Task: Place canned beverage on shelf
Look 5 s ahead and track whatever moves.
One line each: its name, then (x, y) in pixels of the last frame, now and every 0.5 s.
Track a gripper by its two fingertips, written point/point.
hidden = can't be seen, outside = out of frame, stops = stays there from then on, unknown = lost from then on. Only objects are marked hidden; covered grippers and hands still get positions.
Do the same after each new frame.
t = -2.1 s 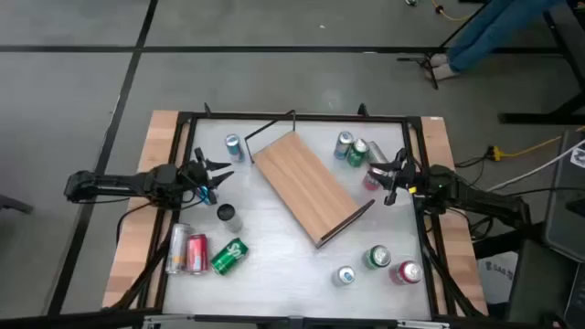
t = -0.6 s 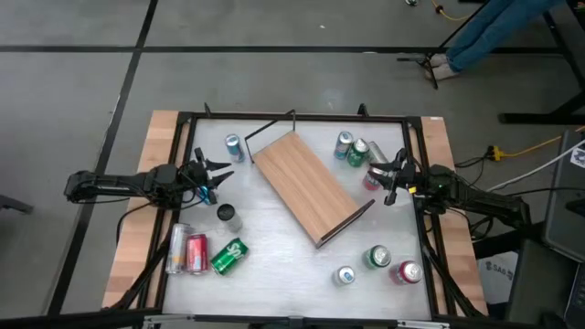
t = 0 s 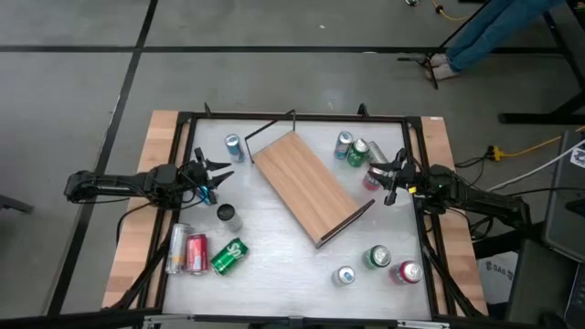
robot's left gripper: (232, 165)/(234, 172) (228, 157)/(231, 163) (227, 153)/(231, 165) (225, 150)/(230, 163) (224, 148)/(231, 165) (225, 147)/(228, 168) (239, 159)/(241, 180) (236, 185)/(236, 208) (228, 197)/(228, 221) (227, 200)/(228, 224) (228, 202)/(229, 225)

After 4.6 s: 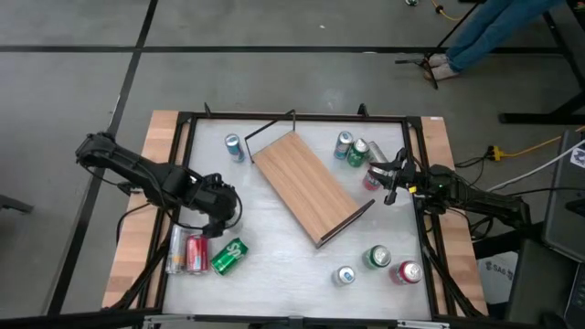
robot's left gripper: (227, 200)/(228, 224) (228, 202)/(229, 226) (230, 202)/(231, 226) (229, 202)/(230, 225) (229, 207)/(229, 224) (234, 198)/(235, 213) (252, 163)/(253, 179) (257, 141)/(259, 156) (262, 141)/(262, 155) stops

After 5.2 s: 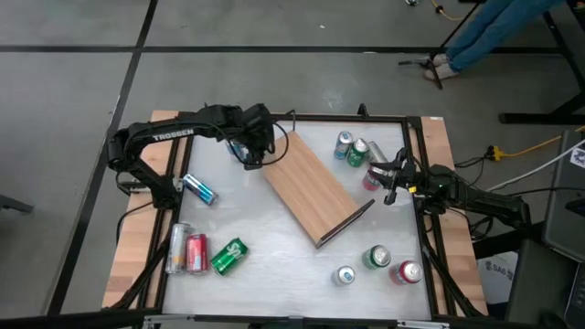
robot's left gripper: (263, 138)/(264, 154) (264, 137)/(266, 153) (265, 135)/(266, 154) (260, 127)/(264, 147) (260, 127)/(264, 147) (258, 131)/(262, 152) (251, 146)/(256, 167) (254, 150)/(259, 171) (258, 147)/(264, 167) stops
robot's right gripper: (368, 170)/(370, 164) (368, 170)/(370, 164) (368, 170)/(370, 164) (368, 170)/(370, 164) (368, 170)/(370, 164) (368, 170)/(370, 164) (372, 168)/(375, 156) (382, 156)/(387, 142) (388, 139)/(400, 130) (386, 132)/(401, 125) (378, 139)/(391, 135)

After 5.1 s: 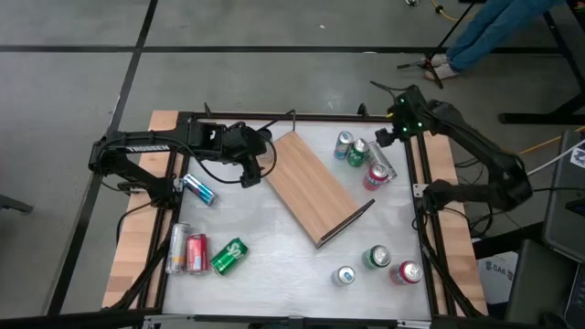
robot's right gripper: (377, 142)/(388, 138) (374, 150)/(386, 145) (372, 153)/(383, 148) stops

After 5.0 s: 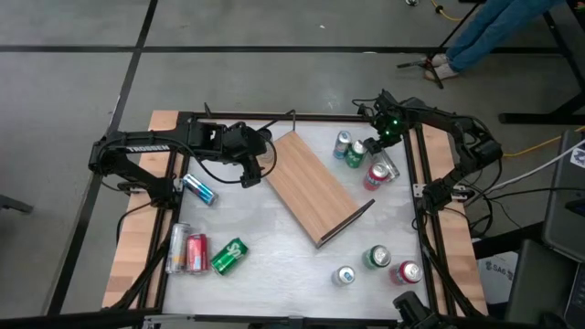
clear labelled can with black lid: (384, 162) (383, 162) (385, 162) (390, 162) (390, 162) (390, 163) (390, 163) (390, 160) (387, 146) (386, 137) (385, 128)
robot's right gripper: (371, 154)/(383, 148) (373, 158)/(387, 151) (376, 154)/(391, 148) (378, 154)/(392, 147) (378, 157)/(392, 149) (377, 156)/(392, 148) (378, 156)/(392, 149) (380, 154)/(390, 148) (378, 137)/(389, 131) (379, 128)/(390, 122) (380, 120)/(391, 114)

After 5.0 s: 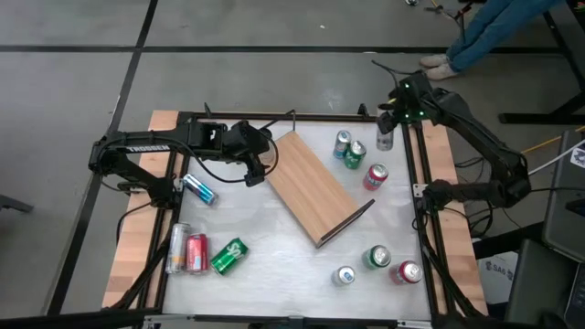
clear labelled can with black lid: (385, 128) (380, 119) (356, 126) (328, 137) (300, 148) (290, 153) stops
robot's left gripper: (263, 145)/(269, 166) (263, 145)/(269, 166) (265, 144)/(272, 165) (266, 143)/(271, 164) (262, 144)/(267, 166) (263, 144)/(267, 166) (263, 144)/(268, 165) (267, 142)/(272, 164) (268, 142)/(273, 164) (272, 139)/(278, 160) (281, 133)/(287, 154)
robot's right gripper: (380, 120)/(391, 114) (379, 112)/(388, 105) (360, 118)/(364, 106) (320, 140)/(322, 124) (295, 149)/(296, 135) (287, 154)/(288, 140) (285, 155)/(286, 141) (285, 156)/(286, 140) (286, 159)/(287, 140) (290, 157)/(292, 137) (303, 159)/(304, 138)

